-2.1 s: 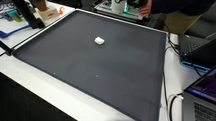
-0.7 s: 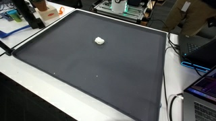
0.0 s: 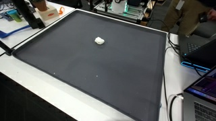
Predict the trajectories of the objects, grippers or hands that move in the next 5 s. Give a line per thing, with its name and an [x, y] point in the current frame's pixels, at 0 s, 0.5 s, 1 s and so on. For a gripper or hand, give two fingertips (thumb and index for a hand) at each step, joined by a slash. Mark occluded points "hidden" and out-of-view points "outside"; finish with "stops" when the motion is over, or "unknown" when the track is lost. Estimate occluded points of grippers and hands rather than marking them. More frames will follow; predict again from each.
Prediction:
gripper: [92, 10]/[106, 12] [100, 23]/[112, 25] [99, 23]/[112, 25] [100, 22]/[112, 23] [100, 22]/[113, 23] [100, 28]/[112, 31] [100, 32]/[111, 35] [96, 31]/[108, 34] [95, 31]/[107, 35] [95, 31]/[107, 35] [95, 34]/[106, 38]

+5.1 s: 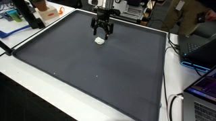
gripper: [95, 35]/[106, 40] [96, 38]/[107, 41] [94, 35]/[106, 38] [94, 35]/[106, 38] [90, 35]/[101, 38] [90, 31]/[103, 35] [91, 28]/[104, 31] [88, 27]/[101, 32] [88, 27]/[100, 34] [87, 30]/[100, 36] [87, 30]/[99, 37]

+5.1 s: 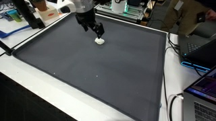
gripper: [87, 31]/[99, 37] [87, 32]/[99, 38] [87, 31]/[99, 38] [85, 30]/[98, 36] [86, 33]/[98, 38] [86, 35]/[98, 41] [87, 35]/[98, 41] [88, 37]/[99, 42] [87, 35]/[98, 41] [86, 37]/[97, 42] [85, 38]/[96, 44]

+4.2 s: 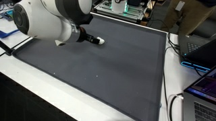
person's hand: outside outside outside outside [214, 15]/[213, 18] [210, 18]/[209, 21] [211, 16]/[210, 20] [209, 18]/[208, 21] [203, 18]/[202, 22] [208, 21]/[207, 24] [213, 17]/[212, 20]
gripper: [87, 35]/[98, 41] [85, 38]/[96, 43] [85, 39]/[96, 44] [87, 40]/[98, 45] [87, 40]/[98, 45] [88, 40]/[99, 47] [91, 44]/[100, 51] [86, 38]/[96, 45] [86, 30]/[97, 37] [92, 29]/[101, 35] [92, 27]/[101, 33]

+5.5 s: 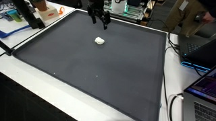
teal measuring scoop: hidden hidden hidden hidden hidden hidden [137, 8] [140, 6] [139, 5] [138, 5] [133, 4]
person's hand: [204, 17]/[203, 20] [210, 20]/[209, 24] [207, 19]/[204, 24] [192, 14]/[190, 18] [170, 9]/[168, 13] [148, 4]/[146, 8] [132, 1]/[130, 4] [136, 0]/[133, 2] outside outside outside
gripper: [95, 23]/[105, 29] [101, 18]/[112, 23] [101, 16]/[112, 21] [106, 6]/[120, 8] [108, 5]/[122, 7] outside outside outside outside outside outside

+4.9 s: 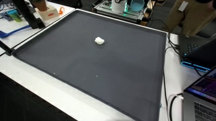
teal measuring scoop: [137, 5] [122, 3] [107, 2] [104, 3] [103, 9] [102, 15] [99, 24] [99, 32] [98, 35] [98, 36] [98, 37]
gripper: outside outside outside outside outside outside [93, 11]/[100, 10] [96, 19]/[101, 17] [95, 23]/[101, 20] [96, 26]/[101, 22] [92, 29]/[98, 24]

